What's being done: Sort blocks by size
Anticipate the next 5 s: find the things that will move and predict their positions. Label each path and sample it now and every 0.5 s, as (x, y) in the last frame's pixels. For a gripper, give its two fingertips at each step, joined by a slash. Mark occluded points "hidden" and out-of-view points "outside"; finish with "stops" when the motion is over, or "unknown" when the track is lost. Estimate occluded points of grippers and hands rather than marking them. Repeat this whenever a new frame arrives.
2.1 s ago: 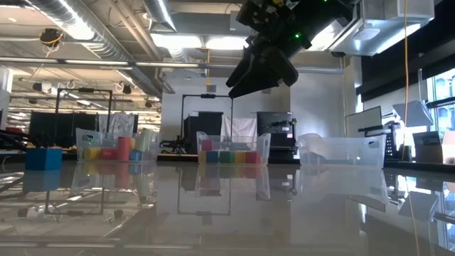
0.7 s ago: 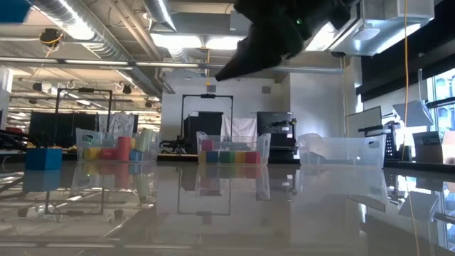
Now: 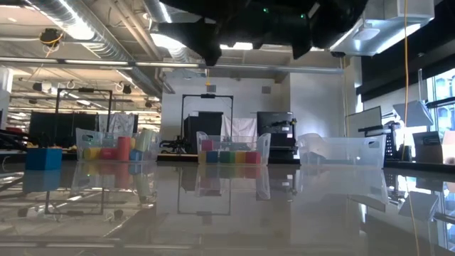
blue block: hidden hidden hidden hidden hidden (166, 33) (199, 96) hidden hidden hidden hidden
robot's left gripper: outside outside outside outside outside outside (77, 48)/(64, 43) (68, 131)/(63, 135) (88, 155)/(81, 156) stops
robot's right gripper: outside/(157, 28) outside outside outside outside (163, 10)/(163, 21) (191, 100)/(194, 101) (225, 122)/(227, 120) (235, 121)/(238, 117) (235, 114)/(238, 110) (260, 57)/(255, 58)

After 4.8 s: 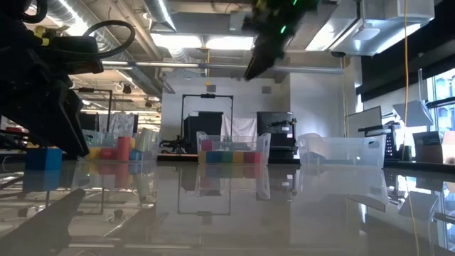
robot's left gripper: (88, 155)/(81, 156) (87, 155)/(79, 156) (87, 155)/(80, 156) (88, 155)/(79, 157) (91, 153)/(81, 156) (95, 151)/(85, 155) stops
robot's right gripper: (246, 81)/(244, 79) (296, 38)/(283, 42) (366, 61)/(342, 64) outside outside outside outside outside outside (452, 142)/(425, 136) (372, 107)/(362, 102)

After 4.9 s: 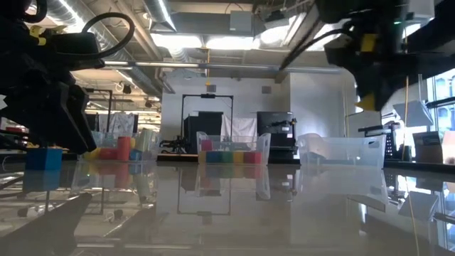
yellow triangular block: (368, 103) (342, 111) (331, 127) (334, 151) (336, 161) stops
robot's right gripper: (379, 109)/(367, 104) (350, 110)/(345, 106) (333, 134)/(332, 130) (336, 140)/(335, 135) (337, 141)/(335, 133) (356, 119)/(348, 114) (374, 105)/(359, 102) (442, 94)/(407, 95) outside outside outside

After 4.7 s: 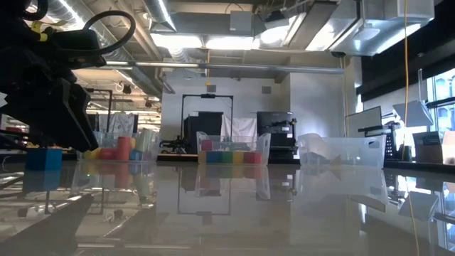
yellow triangular block: (336, 161) (336, 161) (336, 161) (336, 161) (336, 161) (336, 161) (336, 161) (336, 161) (323, 161) stops
yellow block: hidden hidden hidden hidden (409, 122) (383, 110) (338, 90) (328, 117) (352, 161) stops
robot's left gripper: (98, 149)/(89, 152) (98, 149)/(89, 151) (98, 149)/(89, 152) (98, 149)/(89, 152) (98, 149)/(89, 152) (98, 149)/(89, 152) (99, 148)/(92, 150) (100, 148)/(92, 150) (99, 147)/(92, 149) (75, 121)/(76, 118) (45, 144)/(55, 146)
robot's right gripper: outside outside outside outside outside (367, 108)/(353, 104) (341, 98)/(335, 94) (325, 119)/(326, 115) (324, 125)/(326, 117) (314, 122)/(315, 113) (310, 120)/(312, 111)

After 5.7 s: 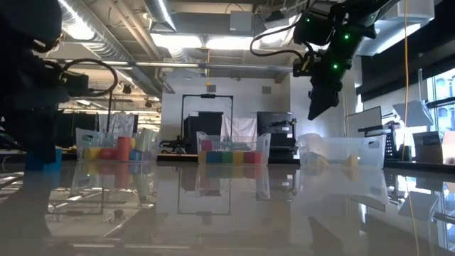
large blue cube: (43, 159) (42, 158) (92, 108) (145, 52) hidden hidden hidden hidden hidden hidden hidden
robot's left gripper: (46, 161)/(52, 163) (48, 165)/(49, 166) (95, 120)/(94, 118) (157, 61)/(157, 54) (186, 26)/(187, 16) (190, 22)/(192, 11) (192, 21)/(195, 11) (192, 21)/(195, 10) (192, 22)/(195, 11) (192, 21)/(195, 10) (191, 24)/(194, 5)
robot's right gripper: (310, 120)/(311, 111) (306, 120)/(307, 112) (276, 93)/(275, 87) (235, 74)/(235, 67) (182, 35)/(192, 30) (168, 14)/(180, 10) (159, 22)/(175, 15) (164, 25)/(176, 20) (166, 23)/(173, 20) stops

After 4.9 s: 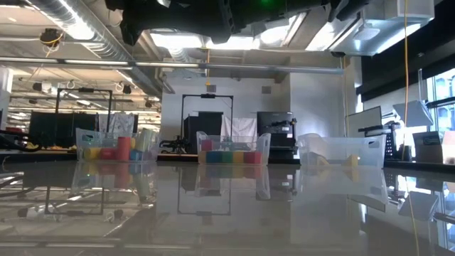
yellow triangular block: (323, 161) (323, 161) (323, 161) (323, 161) (323, 161) (323, 161) (319, 162) (314, 162) (311, 162) (307, 163) (305, 163)
large blue cube: hidden (175, 13) (200, 18) (249, 27) (292, 70) (323, 111) (336, 140) (340, 161) (337, 161) (334, 161) (333, 161)
robot's left gripper: (191, 24)/(195, 5) (180, 14)/outside (144, 16)/outside (122, 57)/(119, 43) (117, 68)/(113, 56) (117, 68)/(113, 57) (118, 68)/(113, 56) (146, 56)/(145, 45) (92, 63)/(60, 32) outside outside
robot's right gripper: (167, 24)/(173, 21) (165, 23)/(171, 20) (183, 31)/(188, 26) (241, 35)/(243, 28) (291, 87)/(291, 81) (326, 121)/(326, 117) (332, 135)/(333, 130) (323, 137)/(324, 125) (308, 132)/(308, 120) (306, 132)/(305, 120) (301, 130)/(302, 119)

